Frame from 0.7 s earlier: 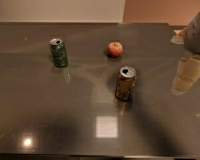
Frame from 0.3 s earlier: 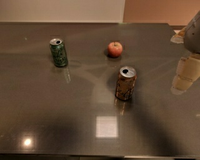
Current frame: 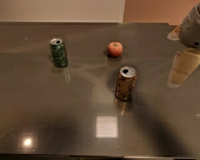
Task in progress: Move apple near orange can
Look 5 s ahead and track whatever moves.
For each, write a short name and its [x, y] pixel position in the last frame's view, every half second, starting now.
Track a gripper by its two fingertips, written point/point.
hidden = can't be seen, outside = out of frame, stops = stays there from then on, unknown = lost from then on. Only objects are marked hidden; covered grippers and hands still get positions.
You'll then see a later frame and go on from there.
robot gripper: [172, 85]/[169, 37] [161, 72]/[159, 31] [151, 62]/[151, 25] [141, 60]/[142, 26] [131, 59]/[134, 29] [124, 58]/[127, 32] [117, 56]/[121, 35] [115, 57]/[117, 39] [114, 58]/[116, 42] [114, 55]/[115, 45] [116, 54]/[117, 43]

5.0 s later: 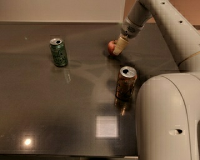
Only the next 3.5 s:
red apple: [115, 48] [124, 49] [132, 54] [138, 63] [139, 74] [139, 77] [138, 80] [138, 82]
robot gripper: [116, 54]/[117, 43] [125, 55]/[125, 44] [135, 61]/[133, 48] [142, 70]/[138, 55] [145, 81]/[137, 65] [145, 84]/[136, 67] [145, 87]/[135, 69] [145, 89]/[135, 71]

